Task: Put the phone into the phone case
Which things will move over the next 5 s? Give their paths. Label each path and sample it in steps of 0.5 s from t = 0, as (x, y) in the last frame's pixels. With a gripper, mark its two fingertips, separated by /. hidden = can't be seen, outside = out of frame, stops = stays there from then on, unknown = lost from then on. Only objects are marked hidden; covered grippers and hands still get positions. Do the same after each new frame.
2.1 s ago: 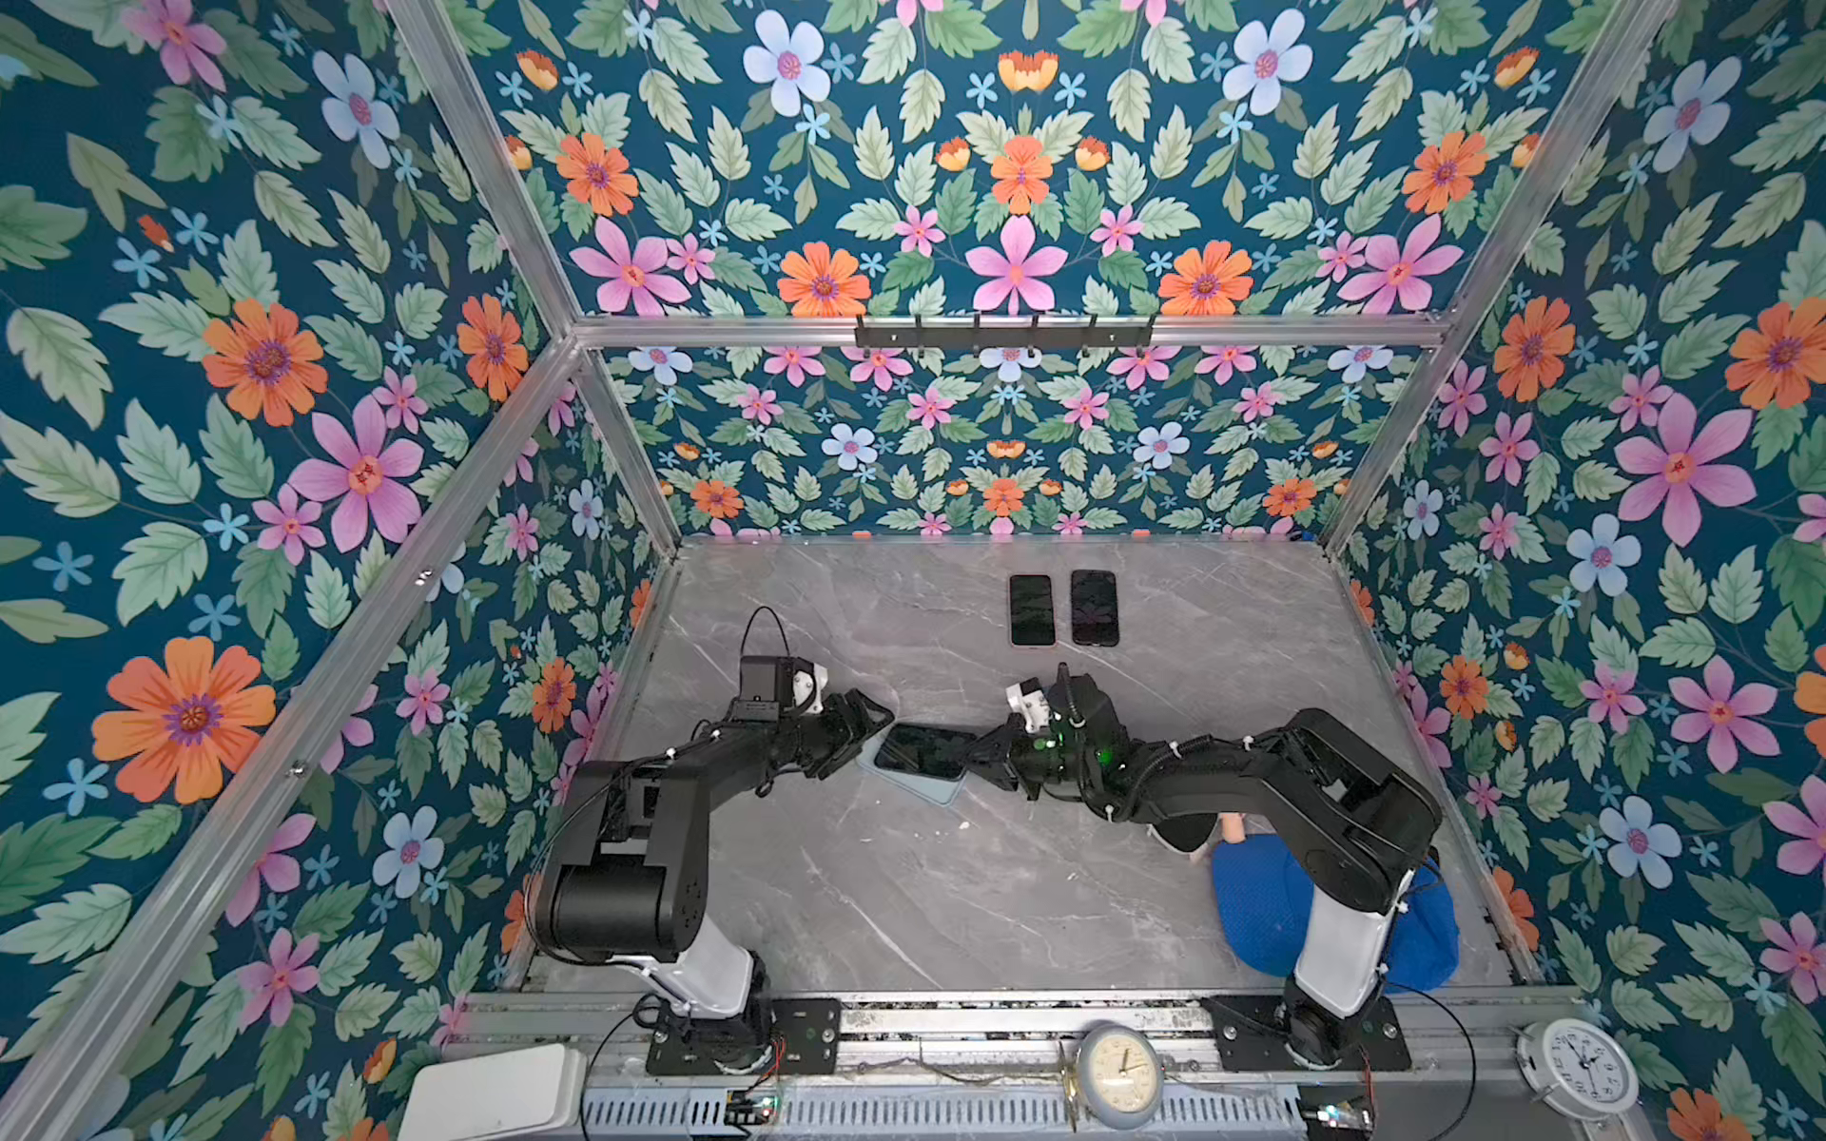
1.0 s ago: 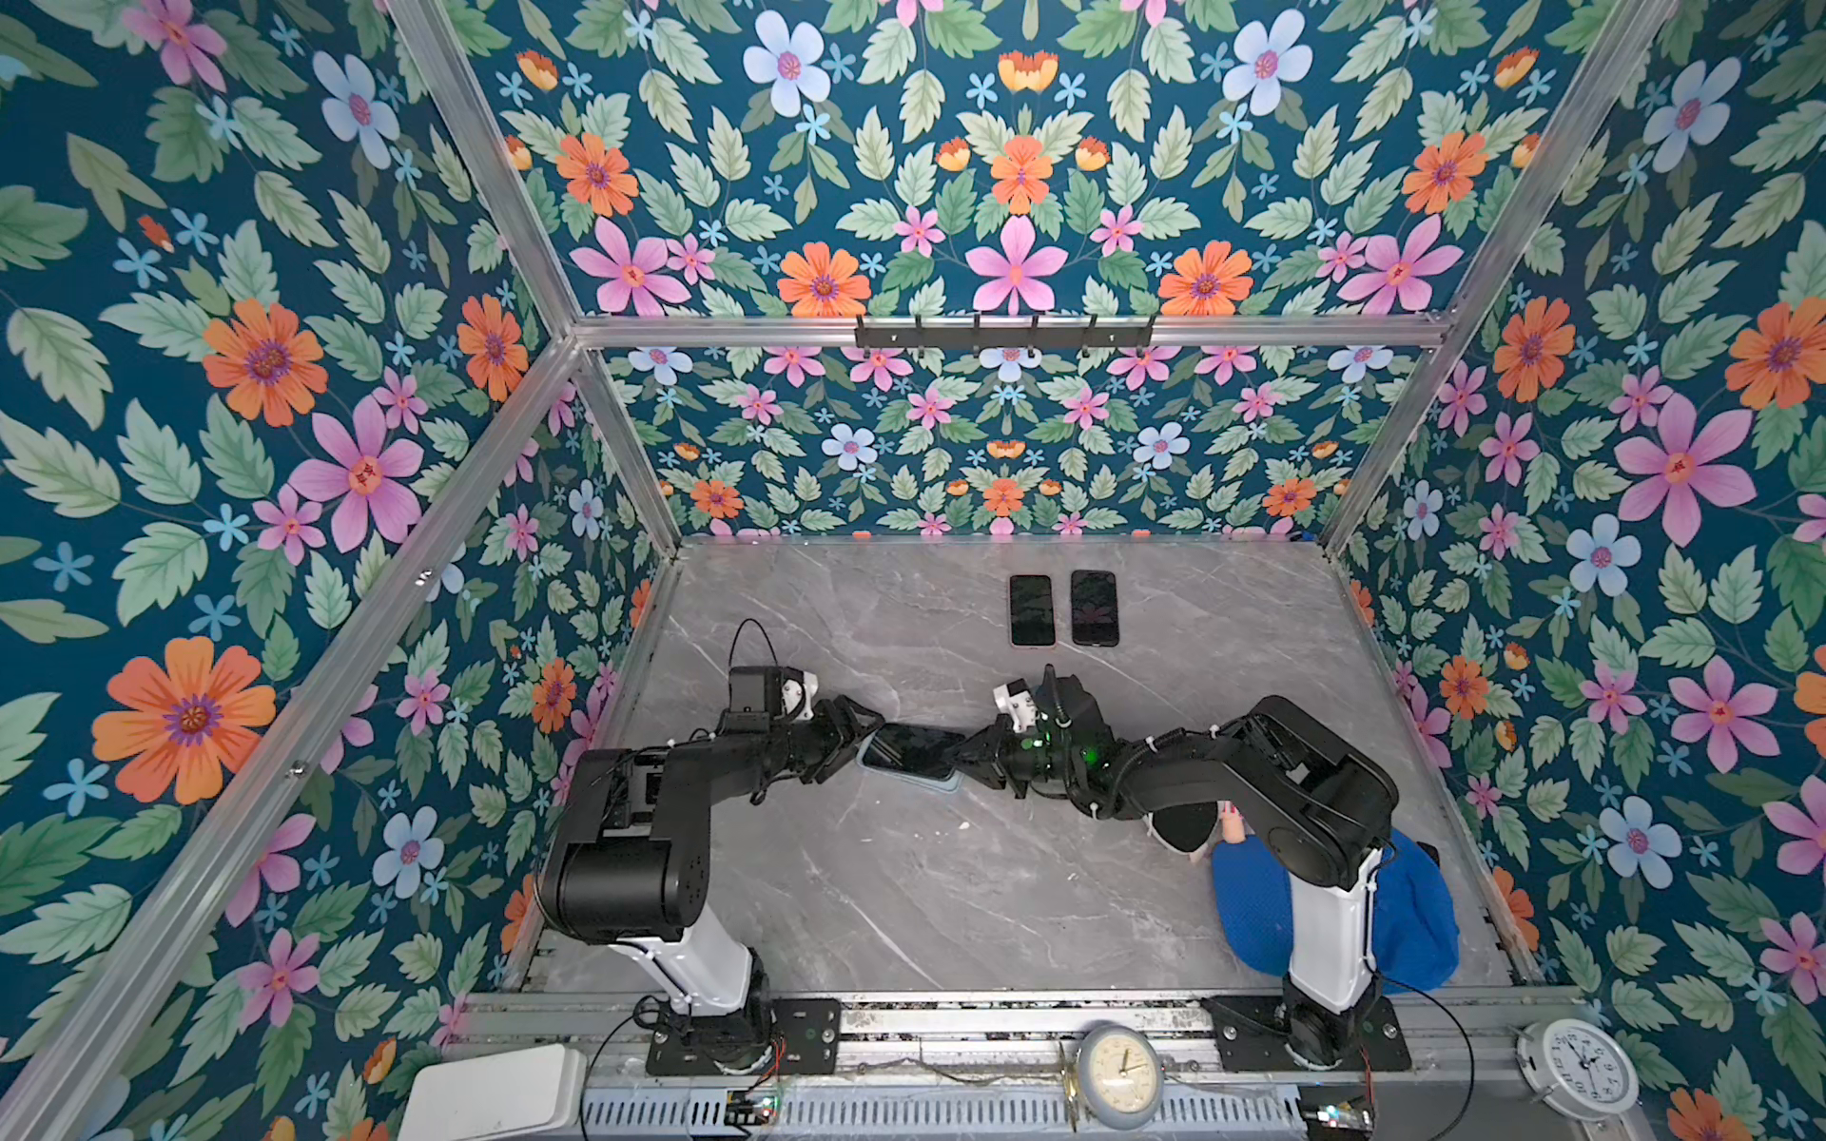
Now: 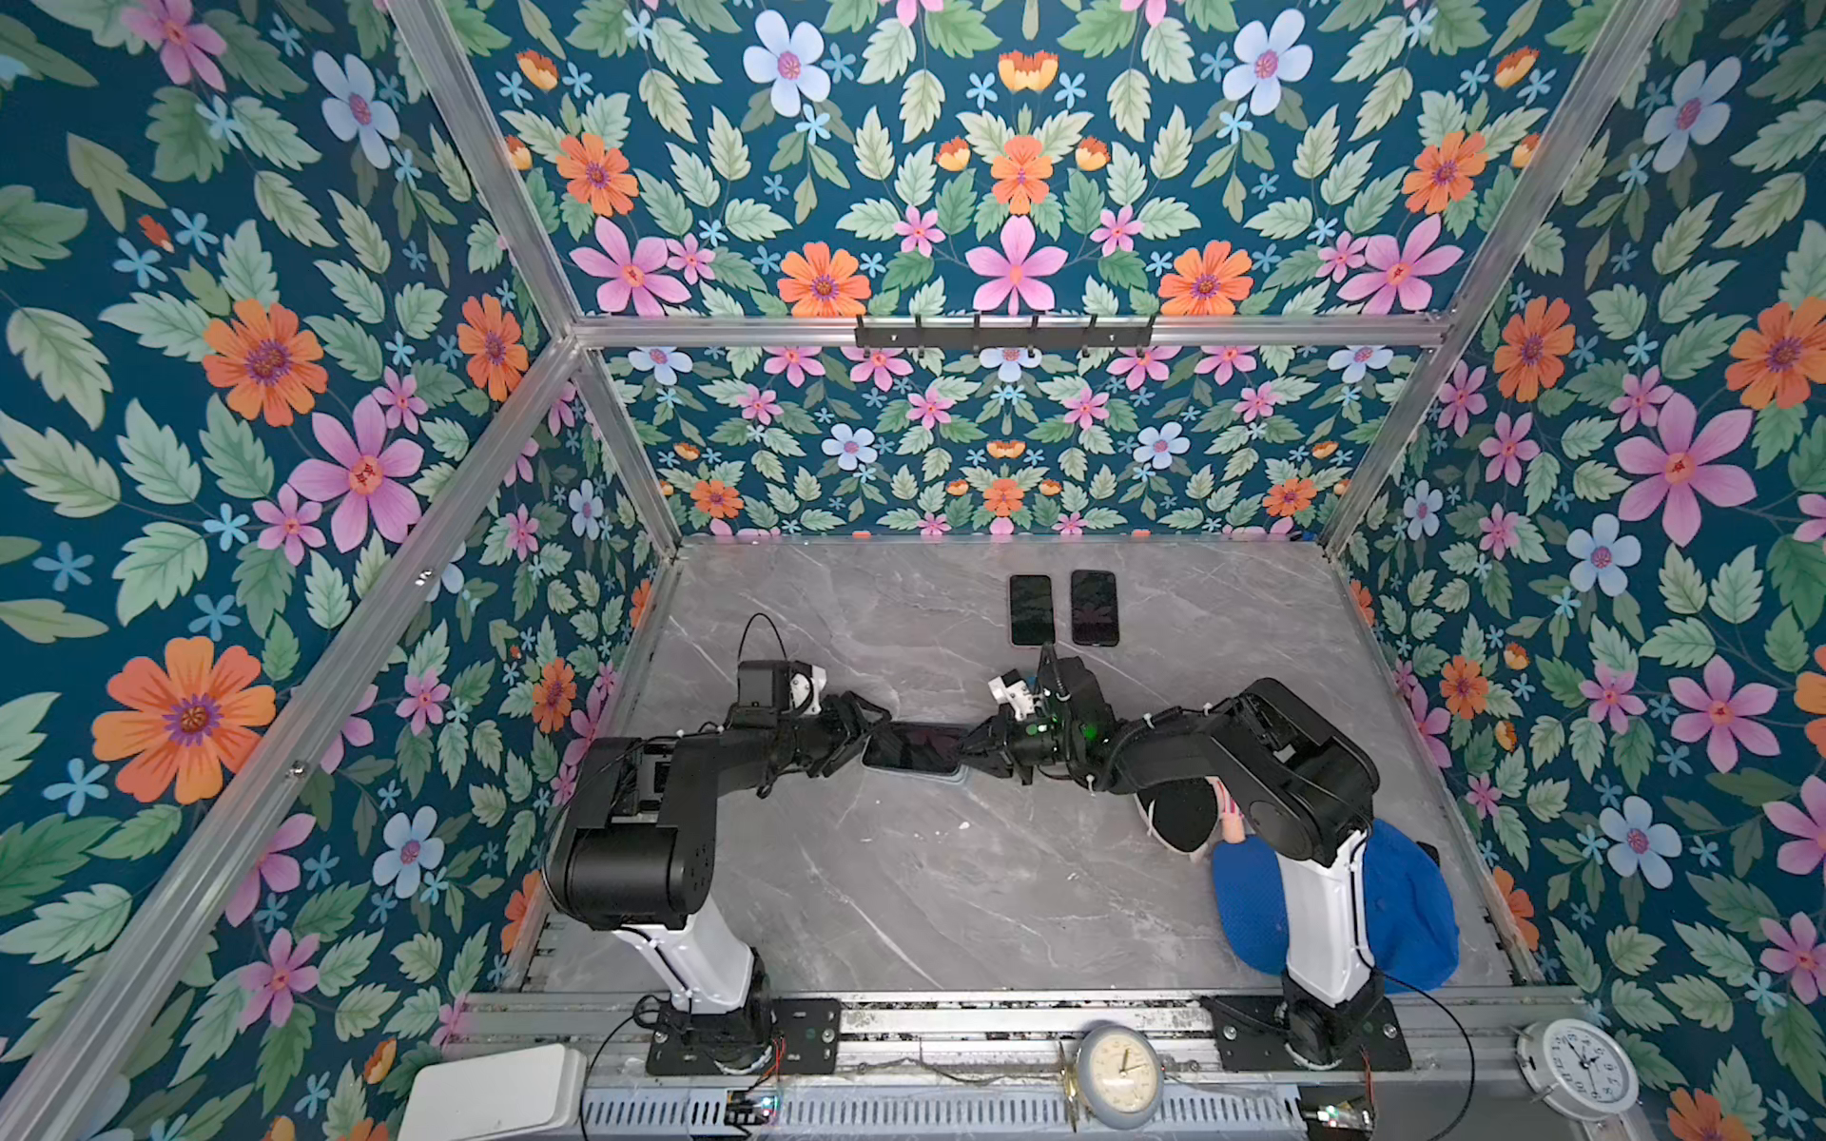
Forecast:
black smartphone: (916, 747) (916, 750) (927, 764) (932, 767) (935, 767) (936, 767) (939, 767) (948, 762) stops
light blue phone case: (916, 753) (916, 753) (927, 764) (932, 767) (935, 767) (936, 767) (939, 767) (948, 762) stops
robot's left gripper: (867, 742)/(890, 716) (868, 741)/(893, 716) (875, 749)/(899, 724) (870, 761)/(896, 737) (878, 764)/(900, 745) (883, 764)/(899, 751) (880, 794)/(912, 771) (914, 780)/(936, 764) (925, 761)/(937, 753) (929, 797)/(943, 789) (936, 813)/(944, 809)
robot's right gripper: (949, 752)/(951, 754) (949, 757)/(951, 760) (954, 767)/(968, 780) (969, 773)/(995, 785) (979, 791)/(989, 794) (981, 795)/(985, 797) (969, 752)/(997, 752) (968, 758)/(994, 754) (970, 793)/(991, 791) stops

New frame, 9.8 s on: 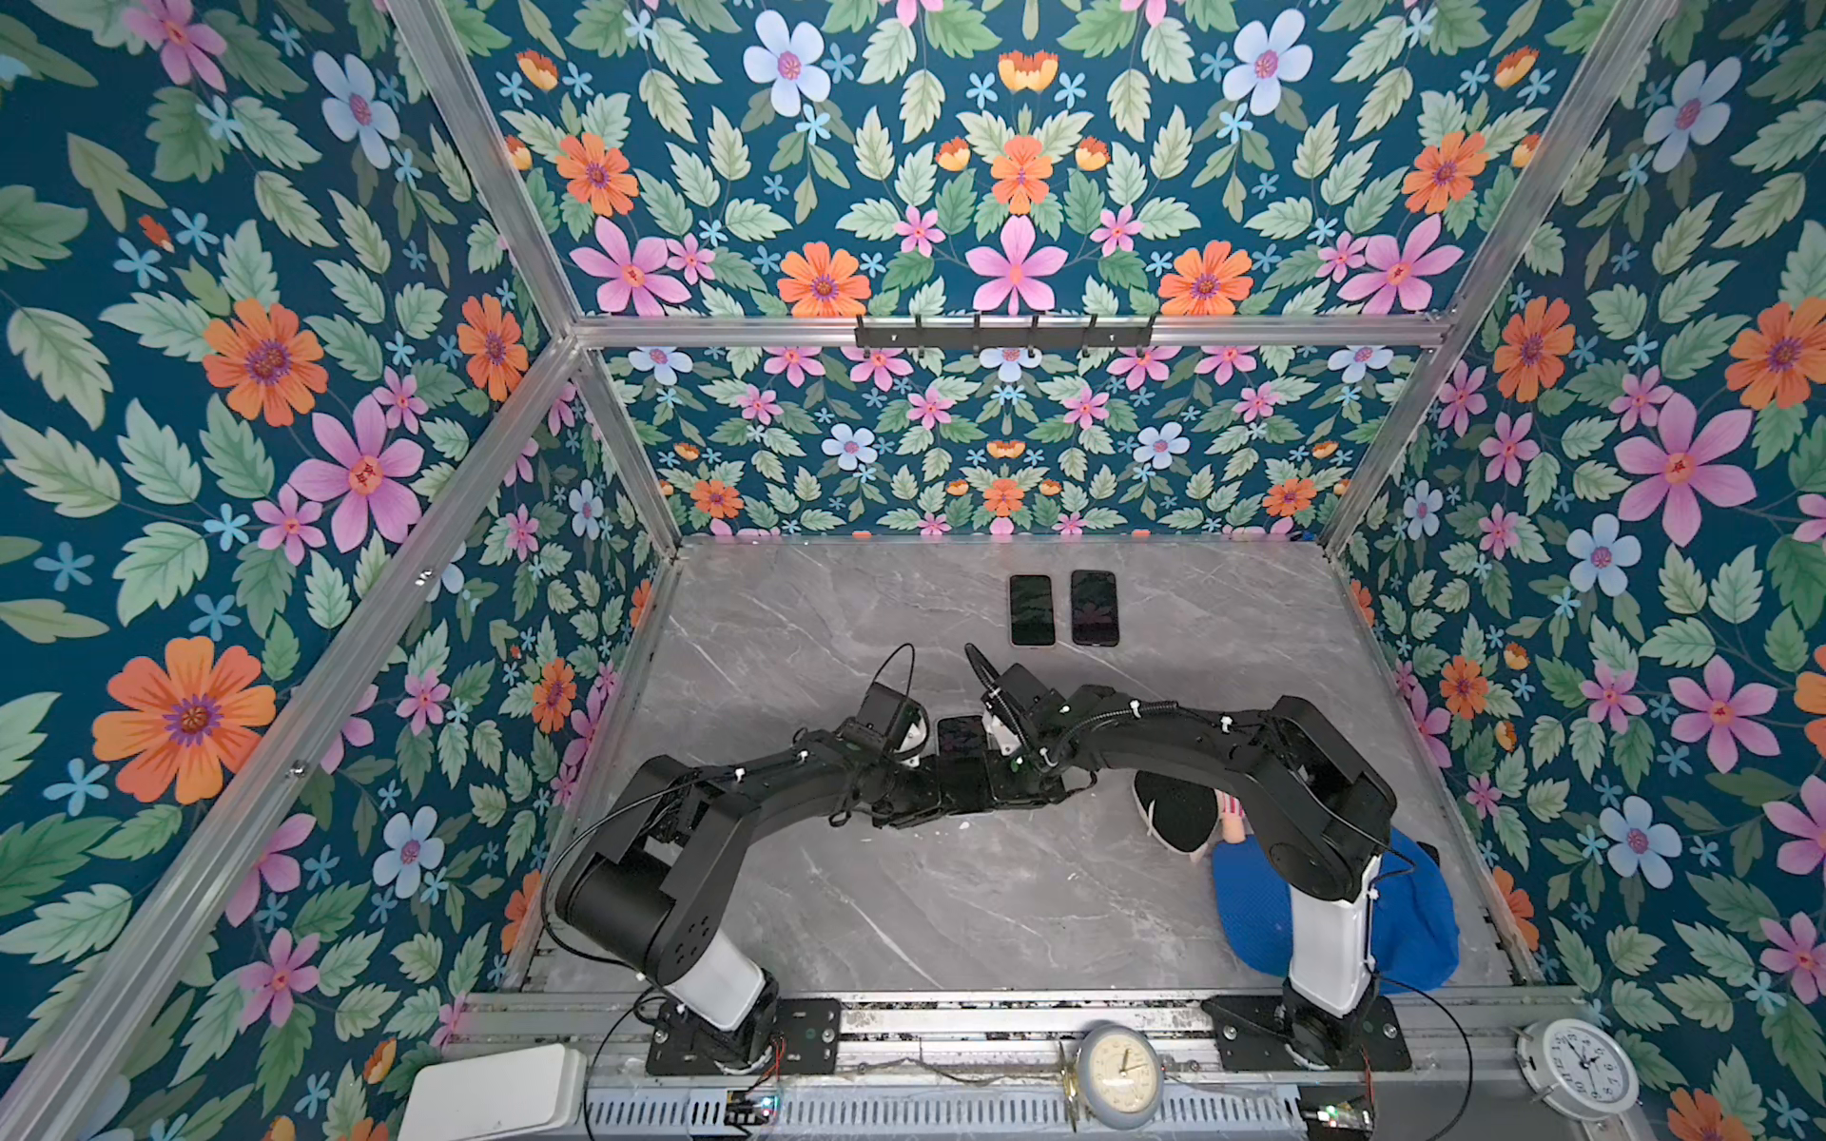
robot's left gripper: (943, 813)/(960, 807) (948, 813)/(954, 811) (930, 769)/(946, 764) (938, 739)/(947, 735) (943, 737)/(947, 736) (944, 738)/(948, 737) (936, 740)/(952, 735) (930, 781)/(958, 772) (942, 790)/(969, 780) (950, 777)/(970, 771) (954, 775)/(967, 772)
robot's right gripper: (984, 805)/(999, 804) (990, 805)/(997, 805) (984, 752)/(1006, 751) (980, 722)/(998, 721) (981, 726)/(990, 725) (986, 724)/(989, 724) (985, 736)/(1003, 736) (985, 791)/(1007, 790) (984, 786)/(1005, 785) stops

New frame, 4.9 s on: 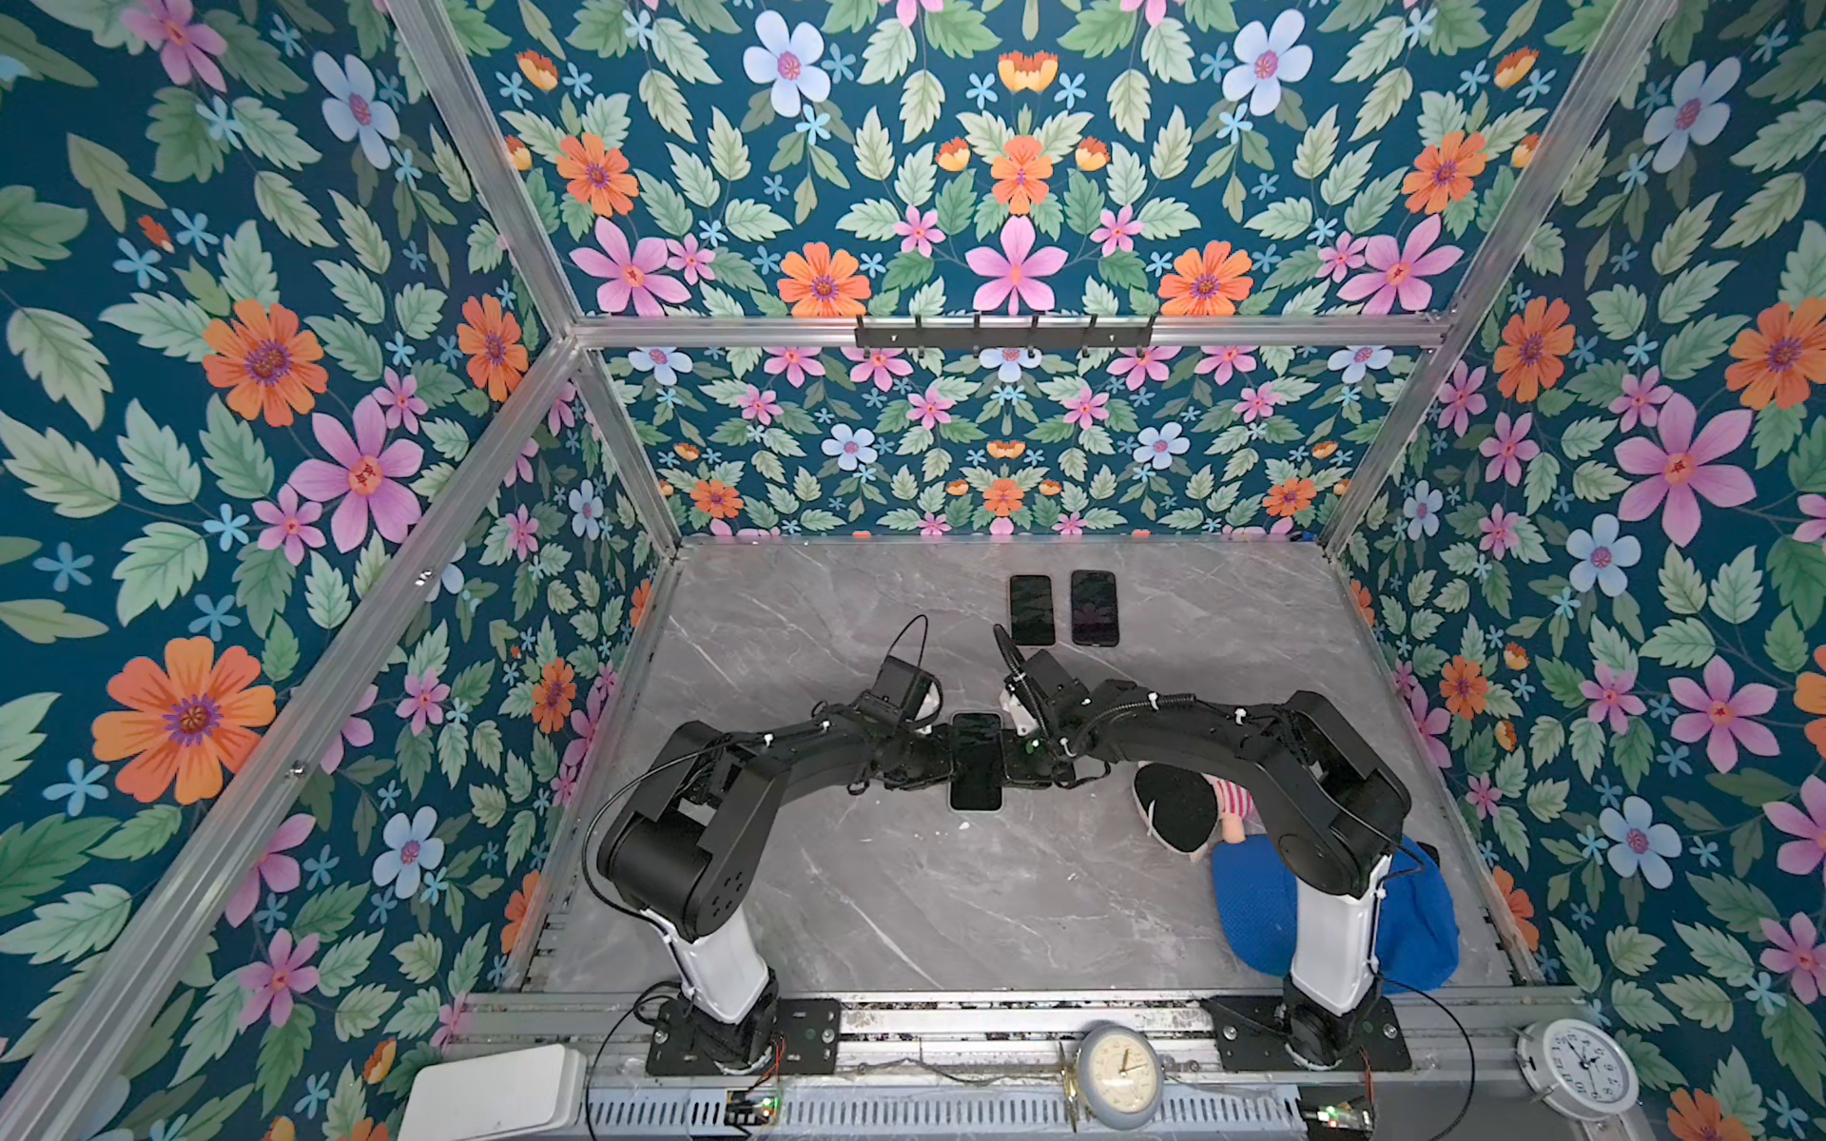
black smartphone: (976, 762) (977, 763) (979, 764) (979, 764) (979, 764) (979, 764) (972, 737) (958, 688) (938, 630) (946, 609) (950, 605)
light blue phone case: (976, 762) (977, 763) (979, 764) (979, 764) (979, 764) (979, 764) (972, 737) (958, 688) (938, 630) (946, 609) (950, 605)
robot's left gripper: (954, 775)/(967, 772) (953, 775)/(967, 772) (942, 755)/(976, 752) (960, 751)/(1015, 755) (953, 763)/(1019, 769) (946, 767)/(1007, 772) (953, 765)/(1001, 768) (933, 668)/(978, 668) (914, 623)/(957, 623) (924, 604)/(967, 604) (929, 605)/(970, 603)
robot's right gripper: (995, 781)/(999, 781) (998, 781)/(1001, 781) (1020, 765)/(1047, 764) (1059, 768)/(1114, 765) (1056, 762)/(1114, 760) (1051, 761)/(1109, 759) (1049, 754)/(1107, 753) (1049, 729)/(1108, 729) (1042, 722)/(1100, 722) stops

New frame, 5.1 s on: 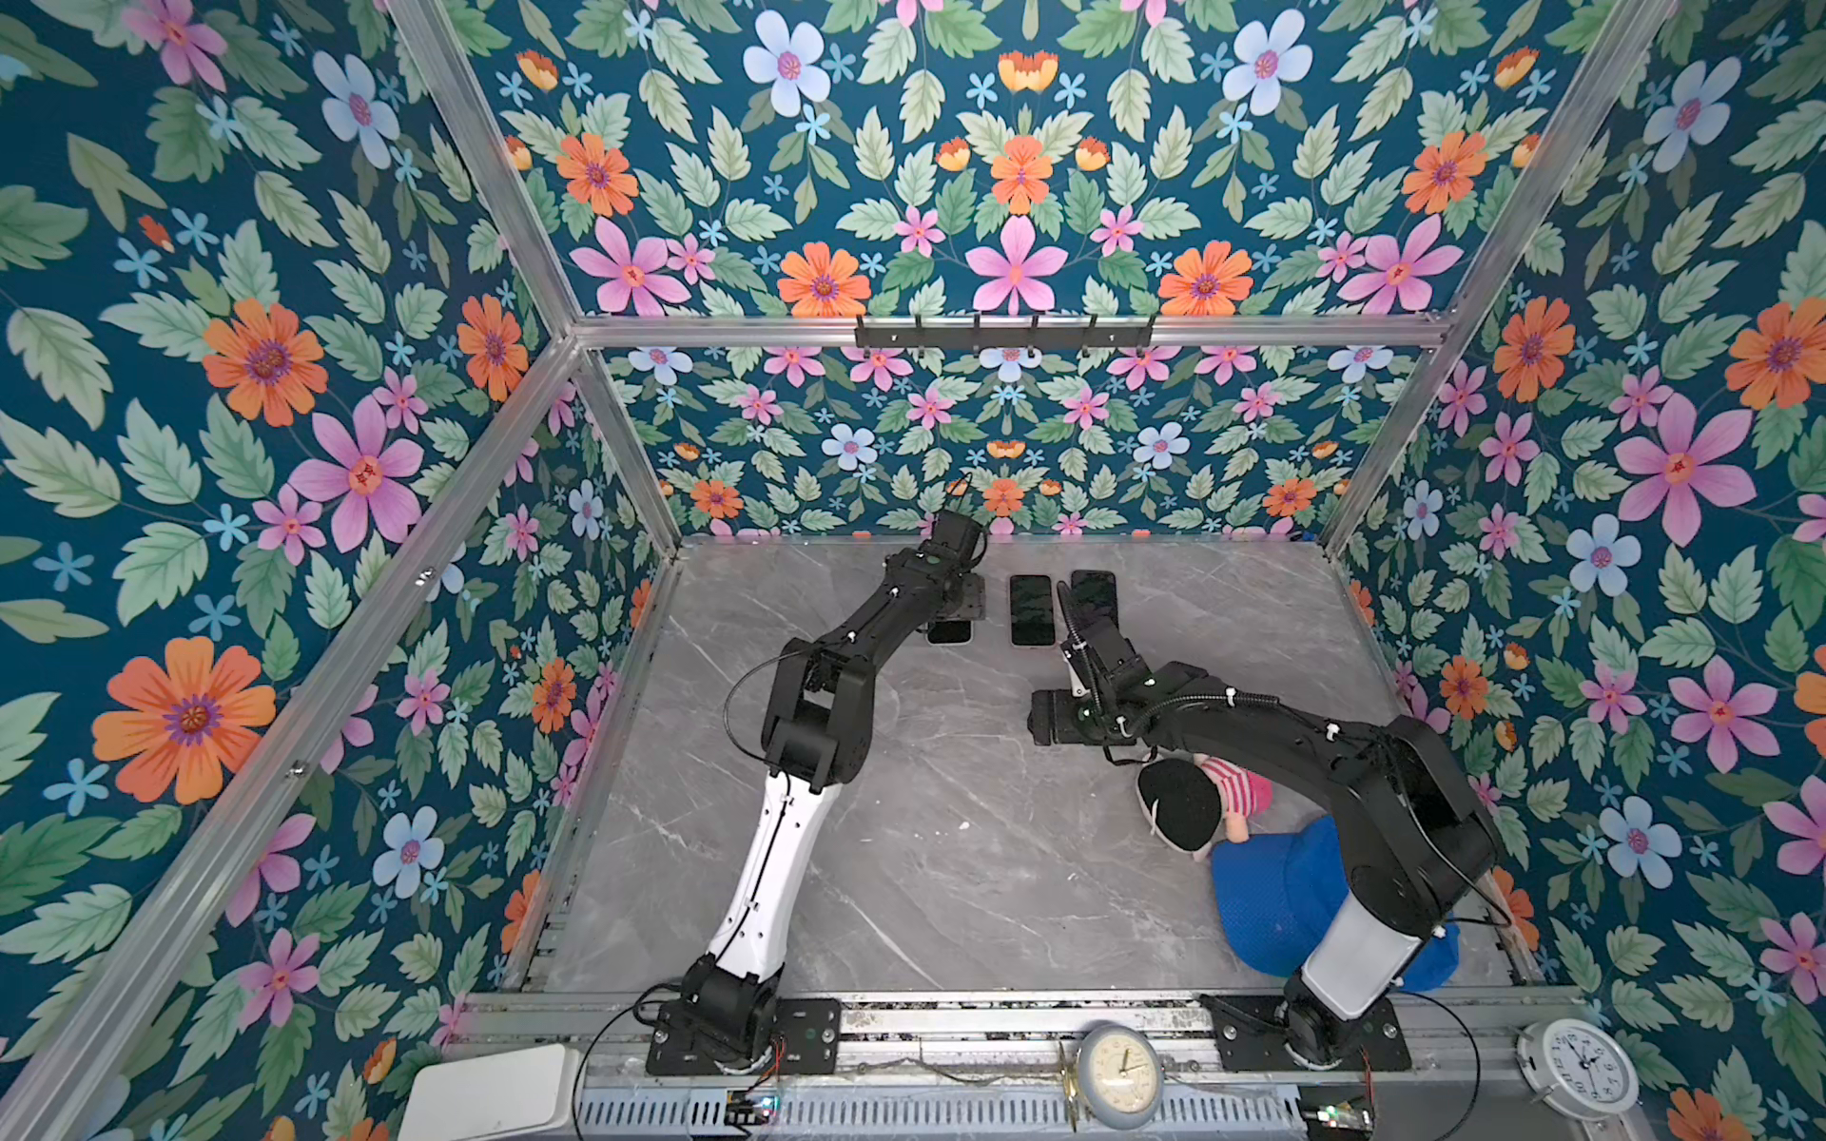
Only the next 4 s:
robot's left gripper: (928, 605)/(970, 603) (930, 602)/(976, 598) (934, 603)/(980, 598) (904, 593)/(965, 587) (768, 668)/(828, 669) (732, 702)/(794, 698) (726, 695)/(794, 690) stops
robot's right gripper: (1031, 724)/(1088, 724) (1029, 722)/(1087, 723) (1028, 719)/(1085, 719) (1102, 658)/(1169, 660) (1218, 659)/(1291, 664) (1219, 685)/(1291, 689) (1222, 708)/(1292, 716) stops

